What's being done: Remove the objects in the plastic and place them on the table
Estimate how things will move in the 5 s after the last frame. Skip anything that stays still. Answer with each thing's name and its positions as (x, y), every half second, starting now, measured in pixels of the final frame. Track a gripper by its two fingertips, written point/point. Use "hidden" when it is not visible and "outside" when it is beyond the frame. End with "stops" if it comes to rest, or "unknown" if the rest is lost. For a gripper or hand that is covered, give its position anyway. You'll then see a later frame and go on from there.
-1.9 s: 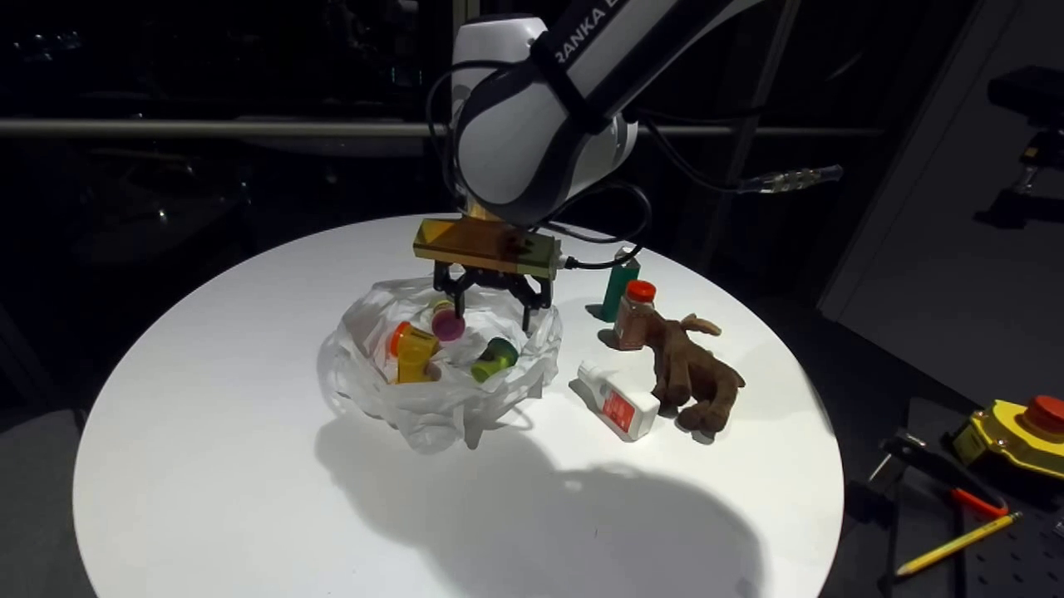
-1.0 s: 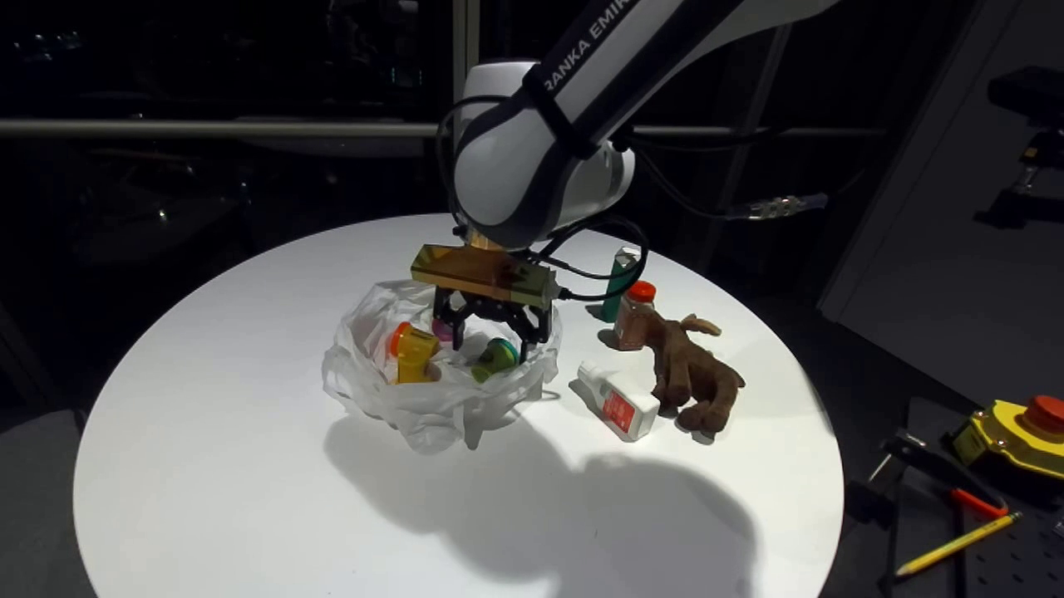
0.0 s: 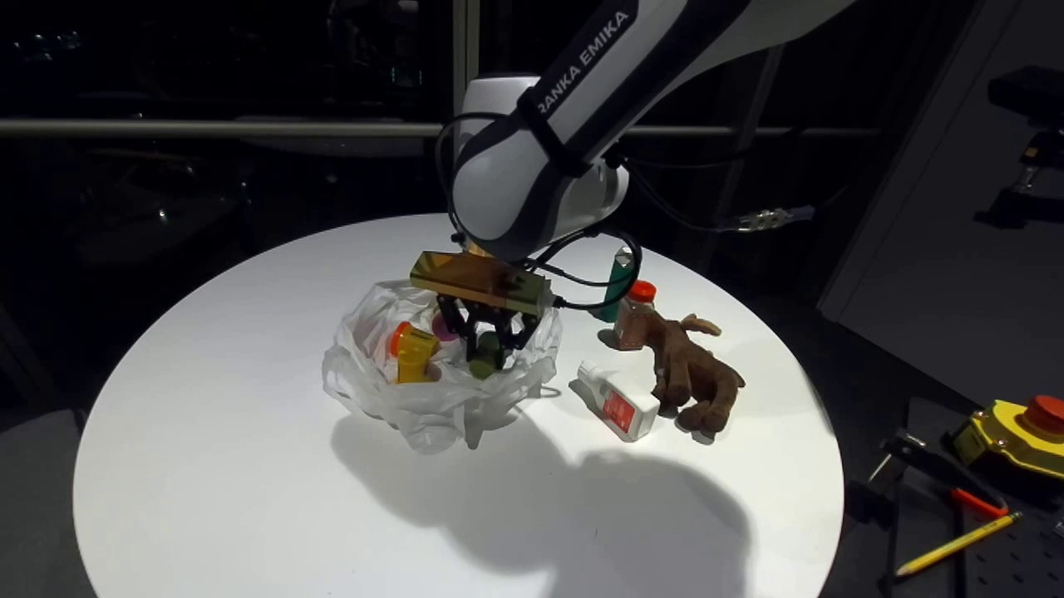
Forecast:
Play-Doh tub with teal lid: (485, 354) (523, 366) (560, 379) (590, 410) (619, 445) stops
gripper: (501, 365)/(475, 359) (488, 329)/(460, 321) (564, 369)/(531, 370) (631, 442)/(601, 456) (628, 416)/(571, 444) (548, 337)/(479, 357) (505, 310)/(441, 324) (488, 304)/(429, 315) (482, 305)/(426, 315) (477, 312)/(430, 321) (461, 314)/(436, 319)

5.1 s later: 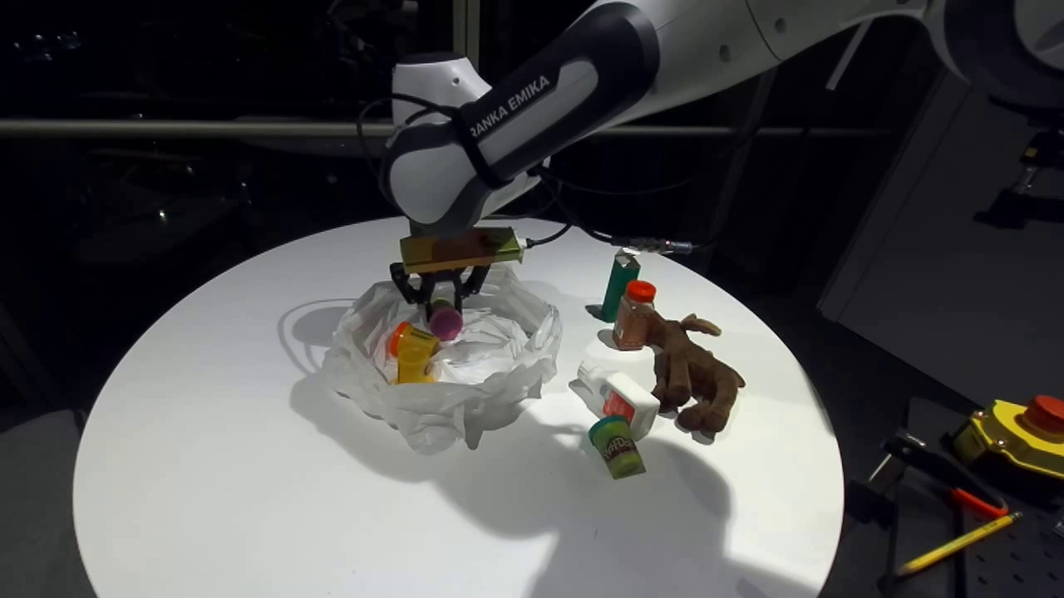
Play-Doh tub with pink lid: (444, 319) (484, 344) (523, 369) (566, 402) (603, 452) (589, 469) (583, 484) stops
gripper: (459, 313)/(433, 318) (461, 284)/(433, 288) (500, 314)/(470, 322) (586, 396)/(557, 410) (607, 438)/(579, 456) (593, 444)/(566, 463) (611, 428)/(554, 467) (583, 353)/(518, 389) (522, 332)/(472, 379) (461, 305)/(419, 349) (463, 314)/(418, 350)

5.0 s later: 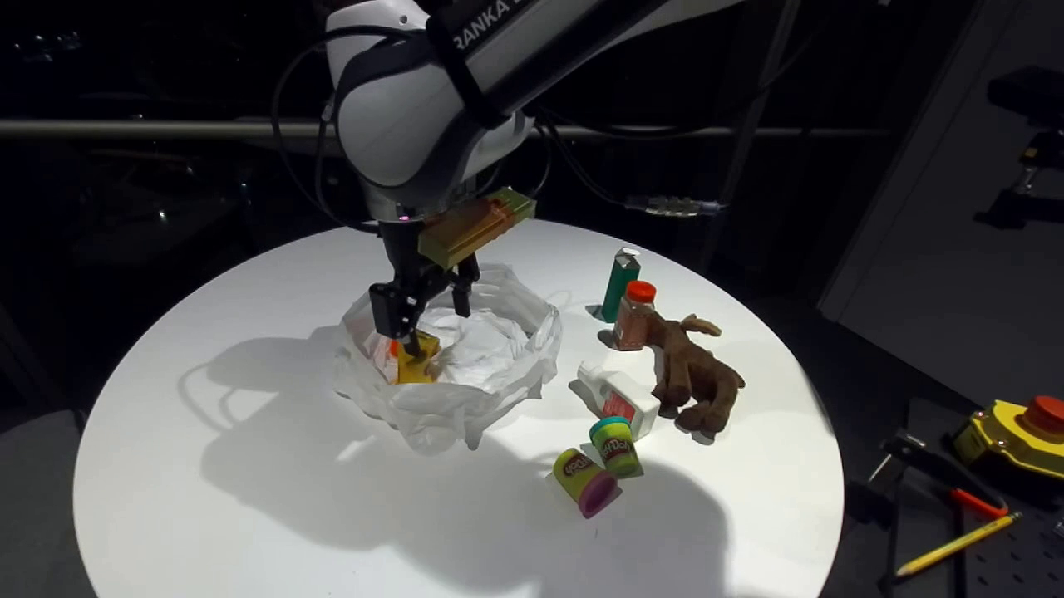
yellow tub with amber lid: (412, 370) (412, 370) (413, 370) (422, 368) (452, 372) (483, 377) (530, 440) (582, 524) (601, 537) stops
gripper: (463, 314)/(418, 350) (447, 336)/(399, 370) (440, 353)/(400, 381) (426, 361)/(404, 377) (422, 309)/(398, 324) (470, 307)/(446, 327) (549, 431)/(529, 459) (602, 506)/(595, 545) (616, 464)/(607, 542) (566, 356)/(524, 406) (496, 316)/(444, 353)

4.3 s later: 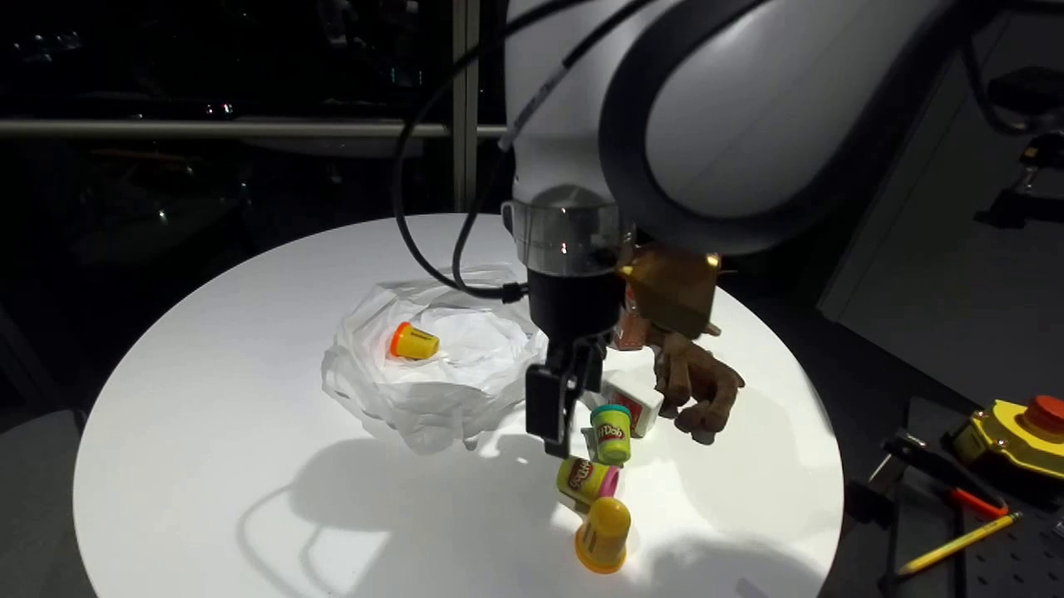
yellow tub with red-orange lid: (412, 342) (412, 342) (412, 342) (413, 342) (416, 341) (418, 337) (408, 314) (415, 332) (438, 385) (435, 433) (431, 474)
gripper: (590, 392)/(562, 453) (516, 316)/(464, 354) (461, 324)/(415, 363) (442, 308)/(402, 346) (442, 314)/(408, 348) (430, 322)/(413, 339) (423, 308)/(406, 324) (397, 295)/(376, 313) (438, 364)/(421, 390) (451, 415)/(429, 438) (442, 457)/(415, 479)

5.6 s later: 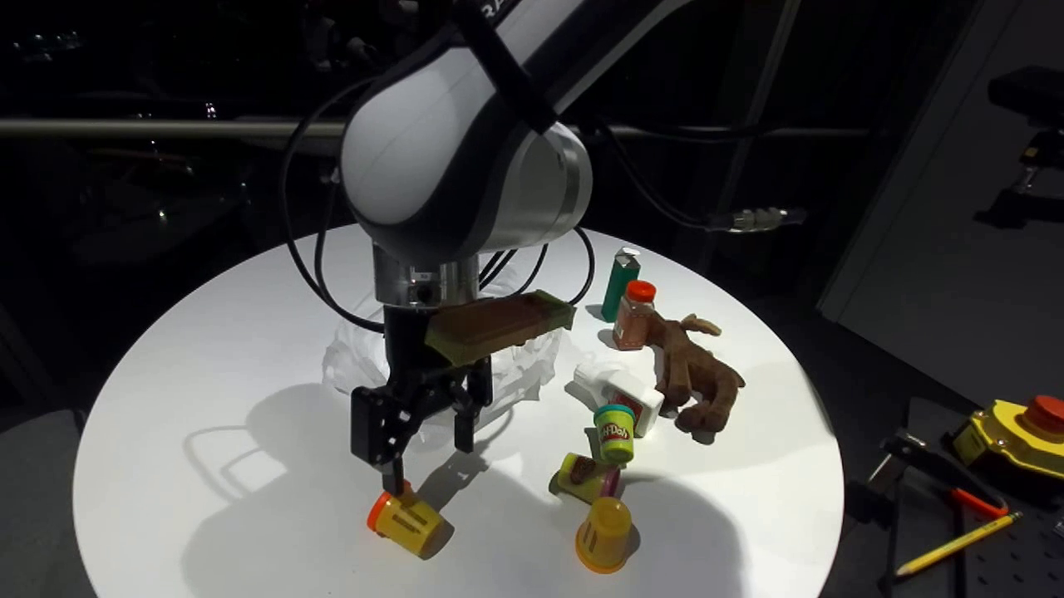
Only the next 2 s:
yellow tub with red-orange lid: (406, 520) (420, 503) (418, 506) (415, 510) (422, 503)
gripper: (463, 450)/(401, 489) (469, 344)/(397, 366) (565, 242)/(502, 263) (718, 221)/(663, 247) (831, 150)/(781, 174)

